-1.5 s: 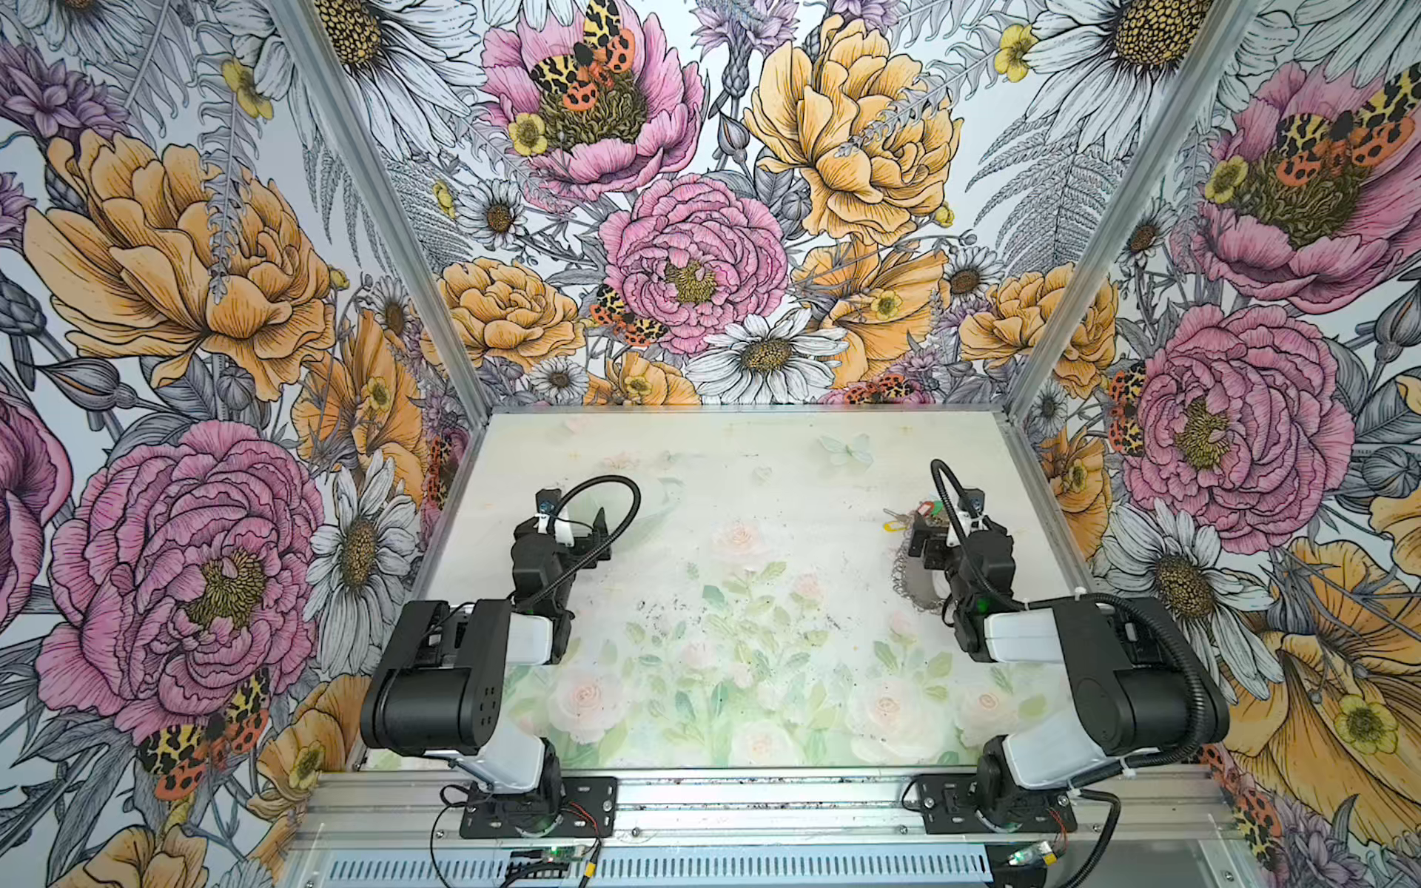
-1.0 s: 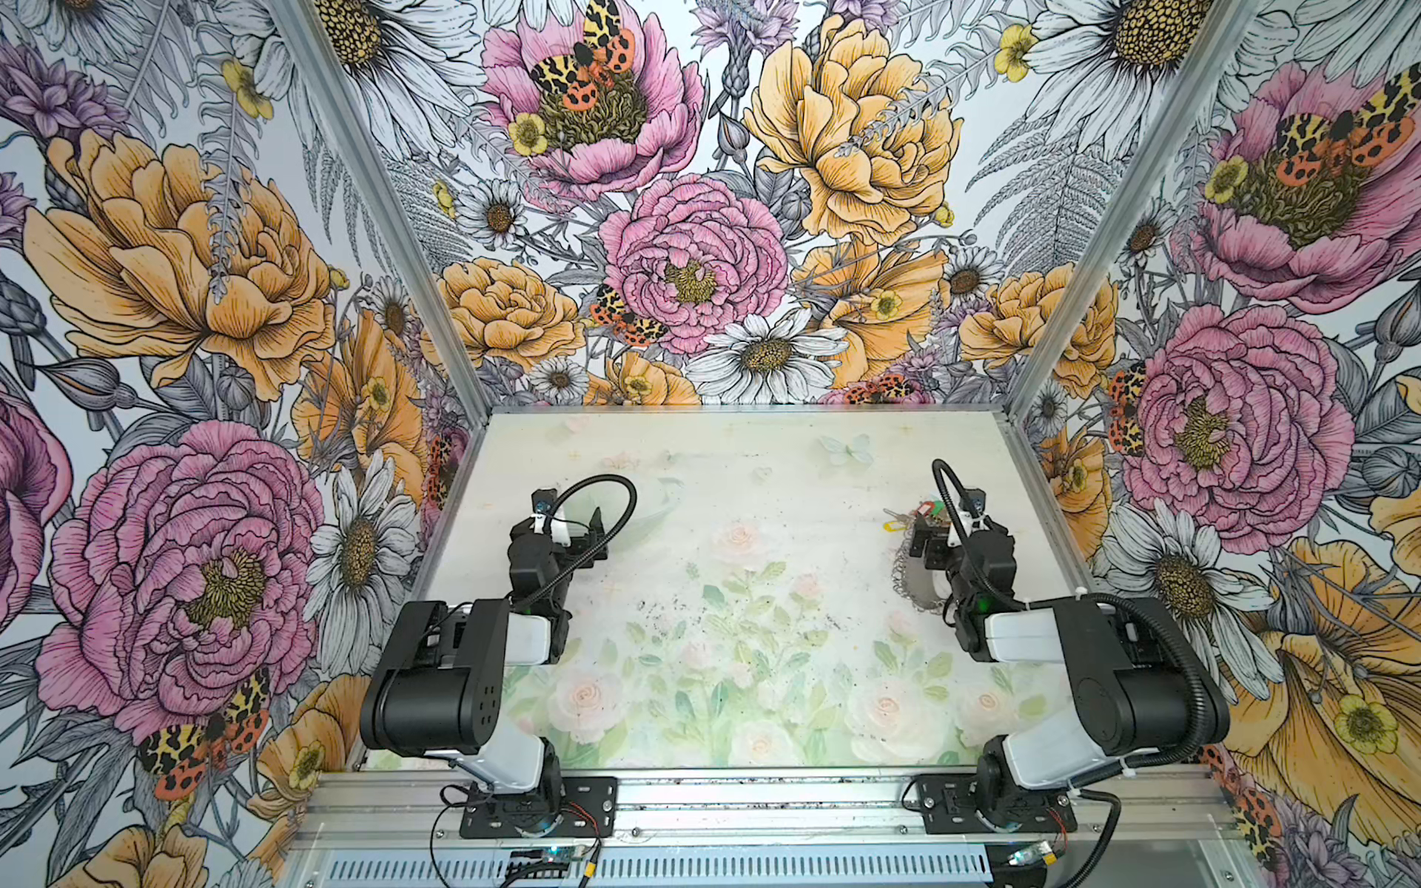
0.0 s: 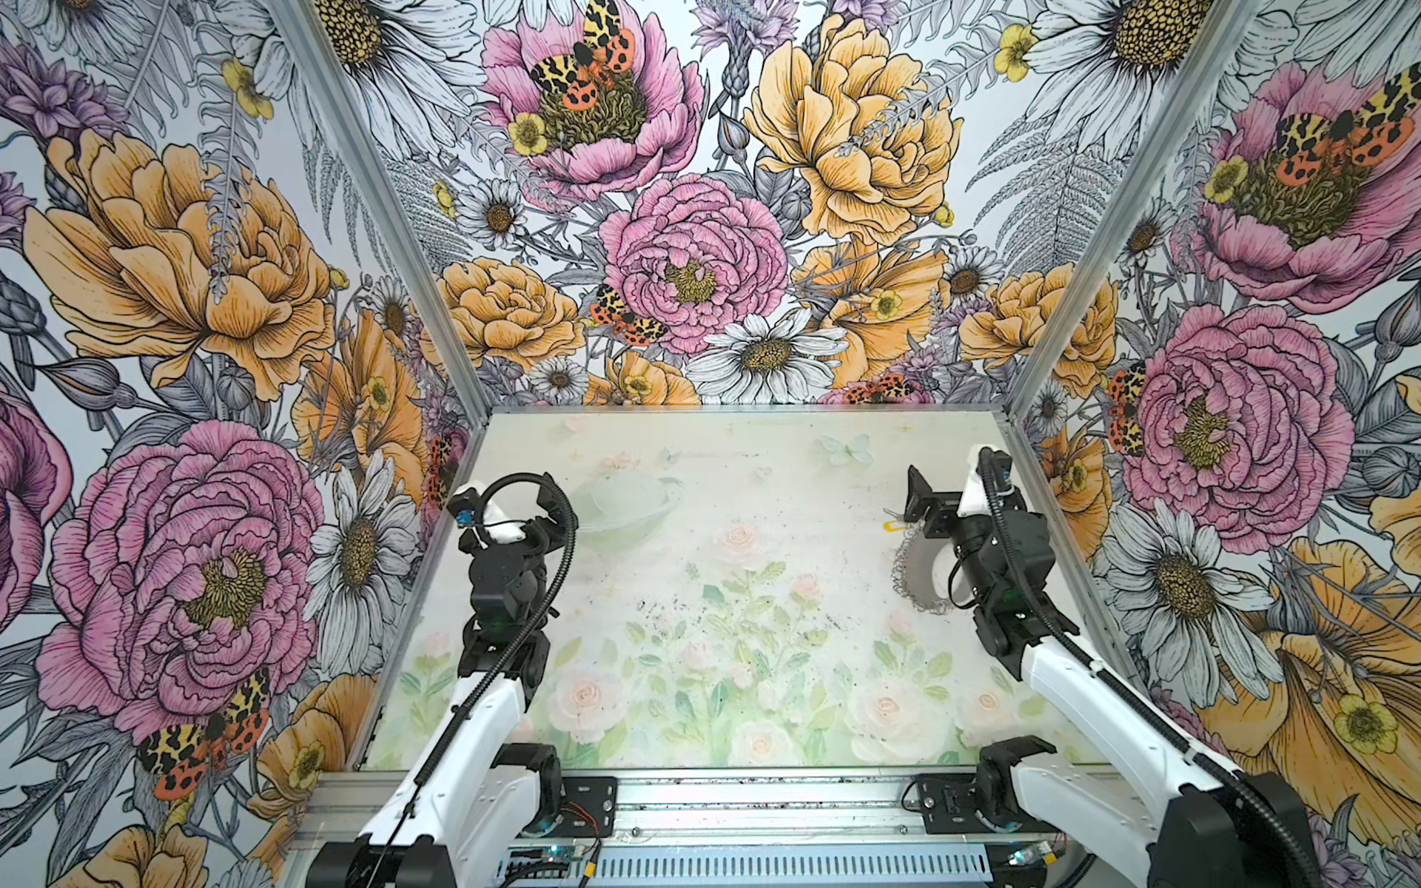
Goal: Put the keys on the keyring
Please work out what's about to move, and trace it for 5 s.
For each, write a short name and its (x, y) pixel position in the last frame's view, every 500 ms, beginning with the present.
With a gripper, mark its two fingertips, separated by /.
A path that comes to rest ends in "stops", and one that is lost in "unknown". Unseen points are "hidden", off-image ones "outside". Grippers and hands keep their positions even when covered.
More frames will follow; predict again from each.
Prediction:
metal keyring plate with tagged keys: (932, 571) (932, 571) (932, 571) (926, 571) (807, 585) (754, 597) (746, 606) stops
key with green tag: hidden hidden (1024, 619) (1024, 619) (1024, 619) hidden hidden (1024, 619) (1018, 617) (996, 601) (965, 578)
robot's left gripper: (492, 503)/(548, 477) (521, 544)/(560, 512) (577, 561)/(621, 538) (572, 561)/(617, 537) (527, 569)/(573, 538) (526, 579)/(571, 546) (557, 583)/(603, 556) (545, 577)/(595, 552) stops
robot's right gripper: (913, 468)/(975, 468) (933, 506)/(978, 533) (900, 541)/(945, 570) (877, 551)/(924, 575) (728, 570)/(778, 573) (681, 624)/(733, 608) (873, 516)/(929, 532) (996, 569)/(1044, 610) (998, 581)/(1042, 624) (929, 560)/(976, 591) (887, 538)/(938, 559)

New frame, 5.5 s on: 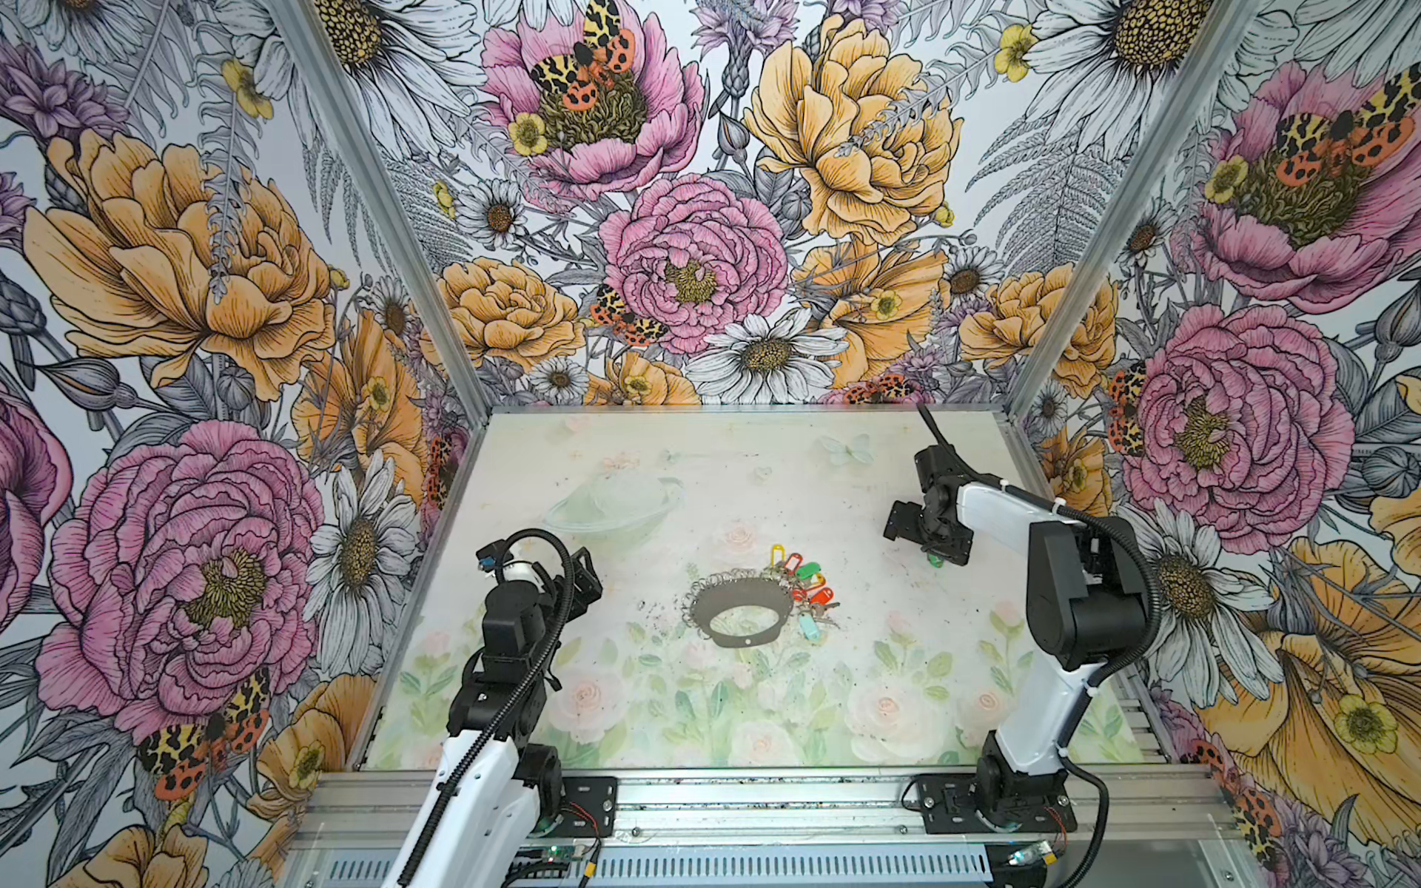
metal keyring plate with tagged keys: (746, 606) (746, 606) (749, 606) (750, 606) (750, 606) (730, 608) (690, 618) (668, 622) (666, 623) (665, 623) (662, 636)
key with green tag: (935, 555) hidden (844, 573) (844, 573) (844, 573) (844, 573) (844, 573) hidden hidden hidden hidden
robot's left gripper: (536, 579)/(585, 552) (537, 577)/(586, 551) (581, 580)/(629, 561) (725, 610)/(771, 605) (739, 623)/(787, 616) (692, 618)/(738, 603) (635, 628)/(682, 607) (614, 620)/(660, 596) (616, 600)/(661, 577) (612, 609)/(657, 585) (612, 617)/(658, 593)
robot's right gripper: (894, 535)/(943, 553) (856, 548)/(903, 558) (809, 551)/(855, 553) (790, 538)/(834, 538) (794, 536)/(837, 536) (748, 534)/(788, 532) (714, 557)/(751, 553) (712, 623)/(745, 613) (694, 569)/(724, 561) (681, 582)/(703, 576) (706, 640)/(721, 634)

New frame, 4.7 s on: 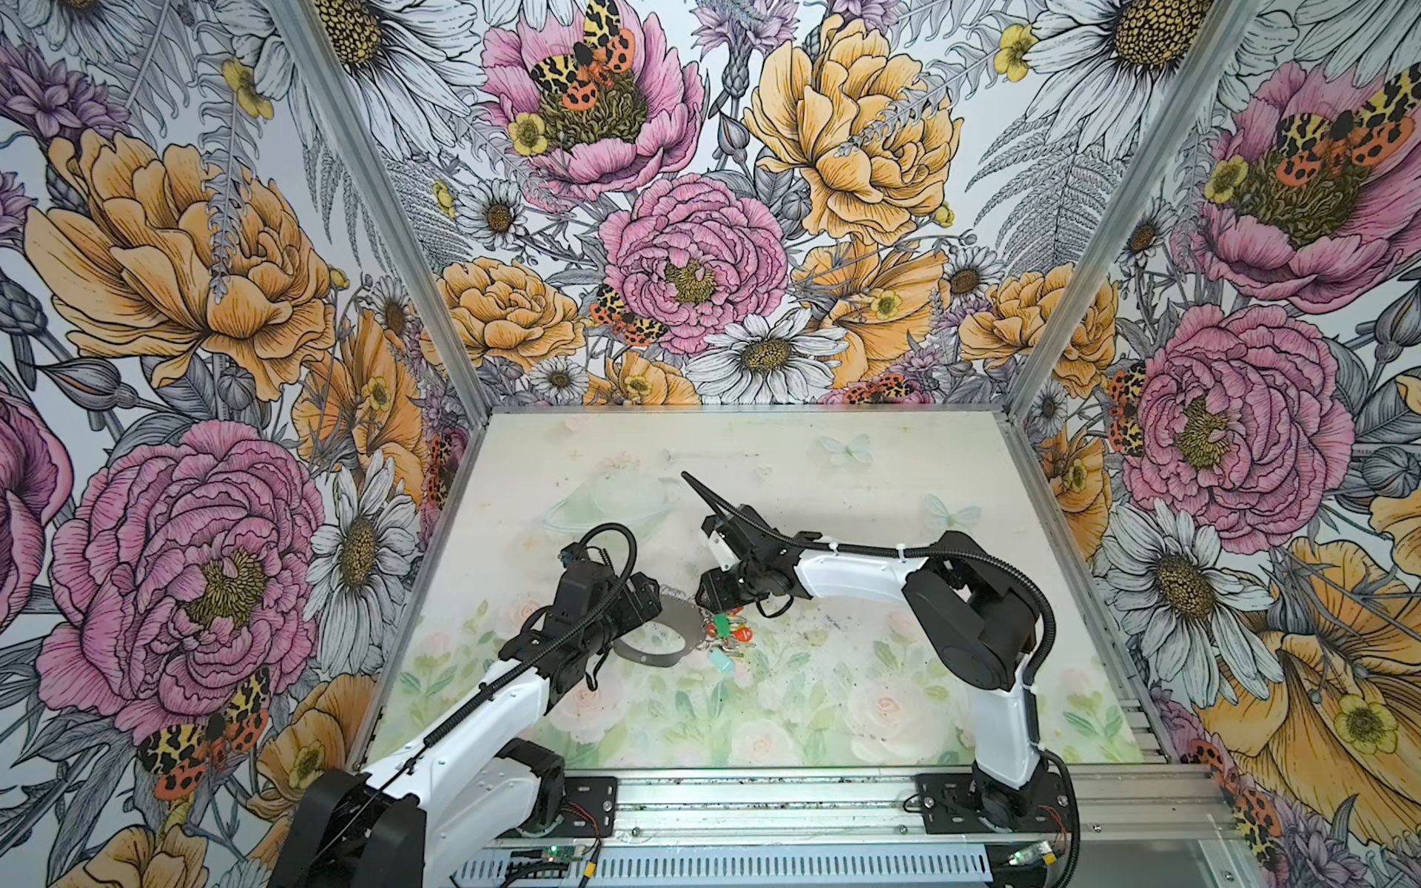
metal keyring plate with tagged keys: (664, 624) (661, 644) (657, 664) (655, 664) (655, 664) (655, 664) (656, 664) (659, 665) (666, 663) (688, 646) (709, 625)
robot's left gripper: (610, 610)/(655, 586) (616, 617)/(660, 595) (624, 606)/(664, 586) (620, 613)/(660, 593) (625, 607)/(665, 587) (624, 603)/(664, 582) (622, 607)/(663, 586) (621, 609)/(663, 588) (617, 610)/(660, 589) (627, 581)/(670, 567) (666, 585)/(710, 580)
robot's right gripper: (697, 601)/(715, 595) (699, 662)/(712, 656) (691, 633)/(703, 628) (690, 669)/(699, 664) (700, 660)/(707, 657) (692, 649)/(699, 647) (686, 652)/(695, 652) (684, 649)/(688, 649) (692, 635)/(693, 635) (718, 616)/(718, 616) (731, 599)/(731, 599)

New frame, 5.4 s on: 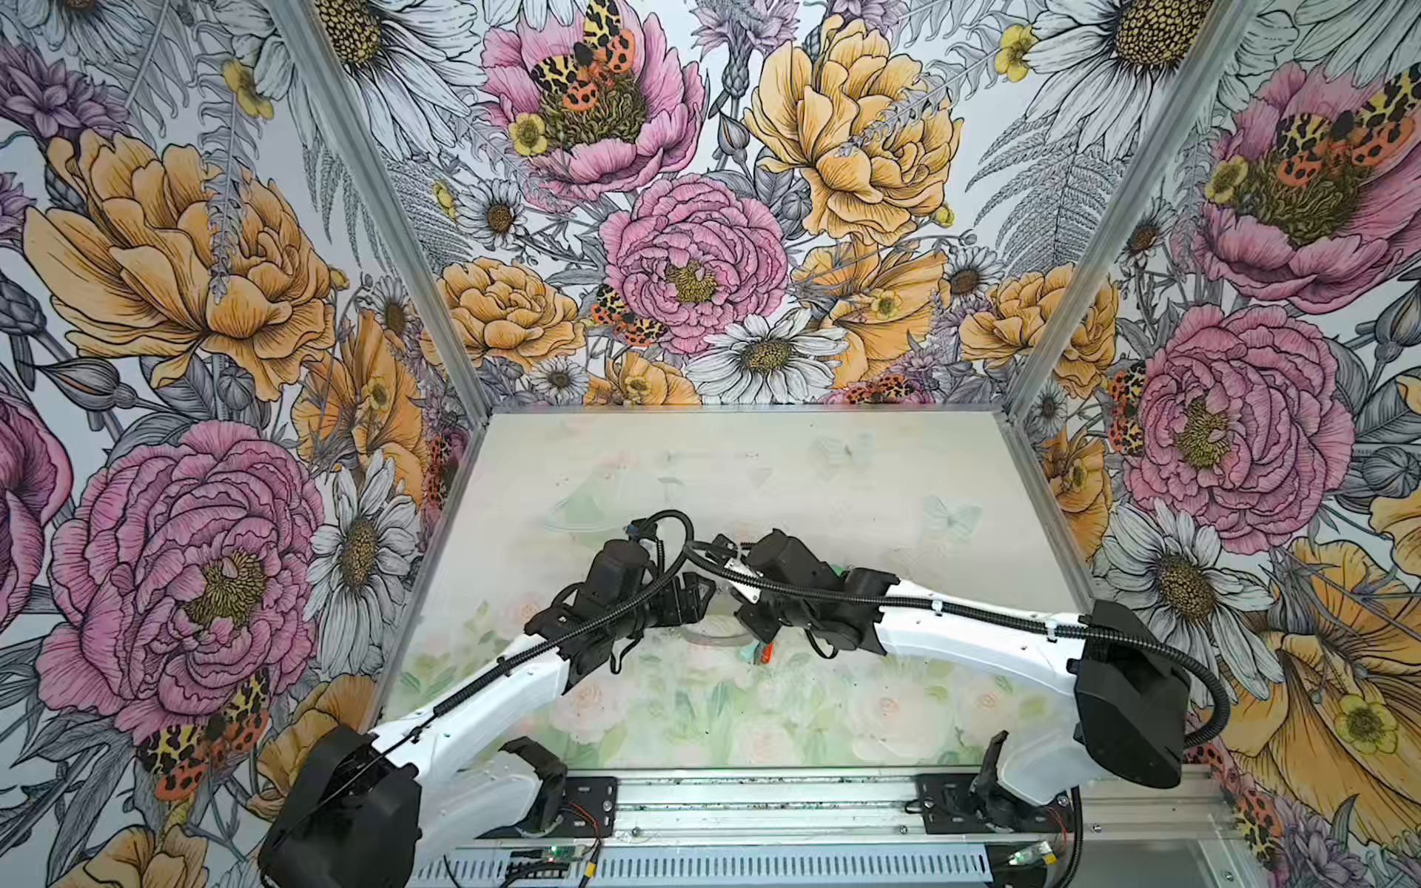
metal keyring plate with tagged keys: (719, 610) (719, 604) (711, 623) (720, 636) (729, 646) (724, 649) (728, 650) (739, 648) stops
robot's left gripper: (673, 591)/(714, 587) (675, 585)/(716, 580) (678, 589)/(721, 578) (686, 596)/(722, 588) (692, 607)/(725, 610) (710, 599)/(726, 607) (723, 598)/(737, 618) (733, 597)/(739, 609) (738, 601)/(743, 613) (745, 610)/(748, 618) (748, 609)/(749, 611)
robot's right gripper: (734, 593)/(734, 592) (740, 580)/(740, 580) (729, 590)/(729, 590) (737, 591)/(737, 590) (737, 605)/(737, 604) (736, 616)/(736, 615) (745, 608)/(745, 607) (753, 609)/(754, 608) (753, 614)/(753, 613) (755, 613)/(755, 612) (763, 604)/(763, 603)

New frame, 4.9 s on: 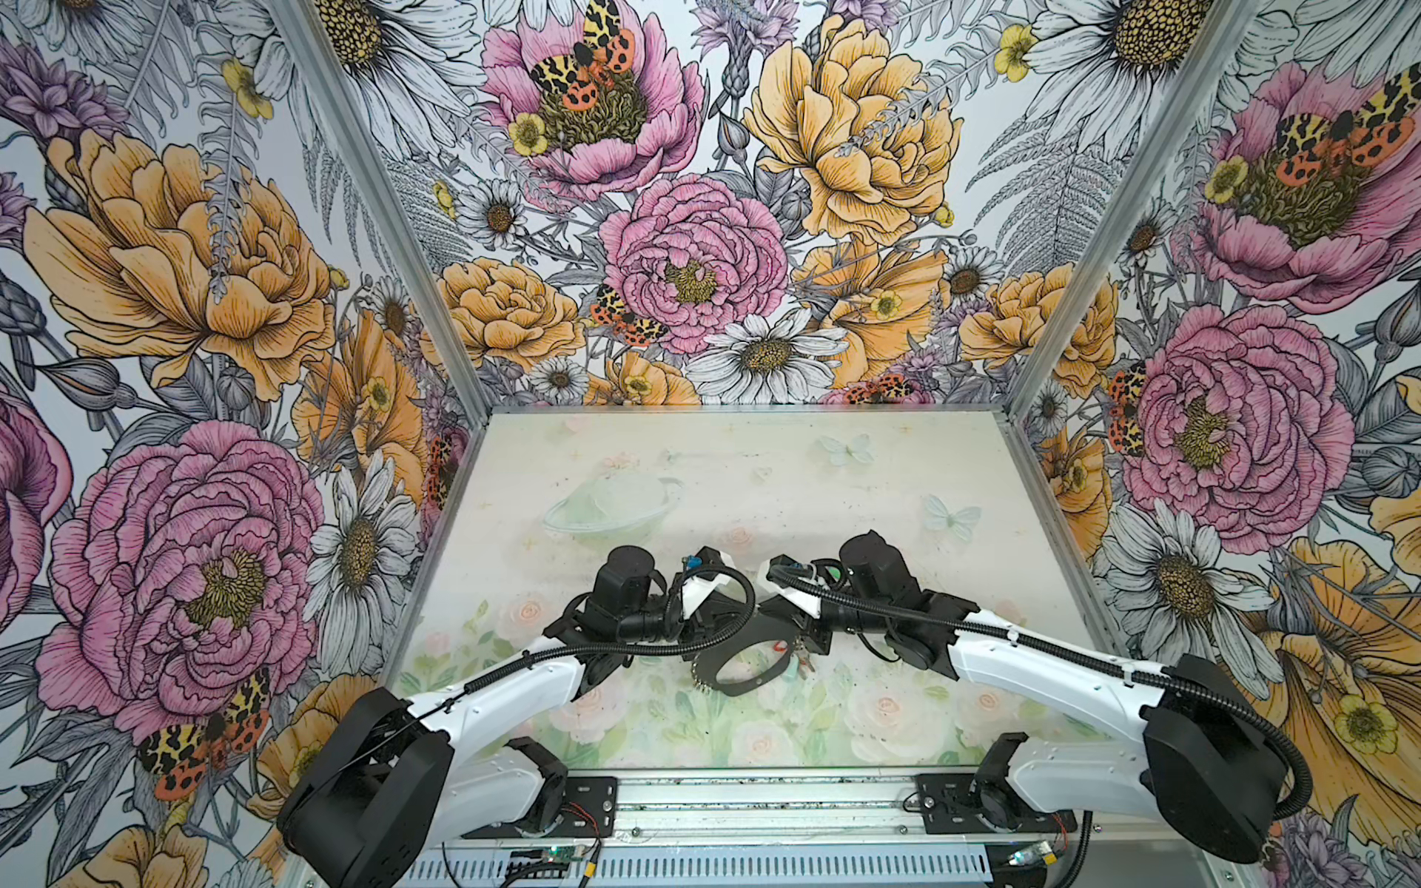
metal keyring plate with tagged keys: (748, 648) (748, 642) (748, 628) (766, 625) (775, 628) (770, 637) (762, 649) (753, 664) (744, 664) (739, 673) (745, 679)
robot's left gripper: (748, 612)/(749, 614) (746, 602)/(746, 604) (742, 599)/(743, 601) (724, 590)/(733, 610) (740, 598)/(748, 616) (739, 593)/(748, 609) (746, 603)/(752, 616) (753, 620)/(754, 623) (752, 627)/(752, 627) (746, 639)/(746, 639) (746, 641)/(746, 642)
robot's right gripper: (761, 606)/(762, 606) (764, 597)/(764, 596) (762, 586)/(762, 586) (770, 570)/(771, 569) (769, 597)/(770, 596) (763, 600)/(763, 599) (760, 608)/(760, 607) (758, 618)/(758, 617) (769, 611)/(772, 596) (769, 626)/(770, 614) (762, 645)/(762, 635)

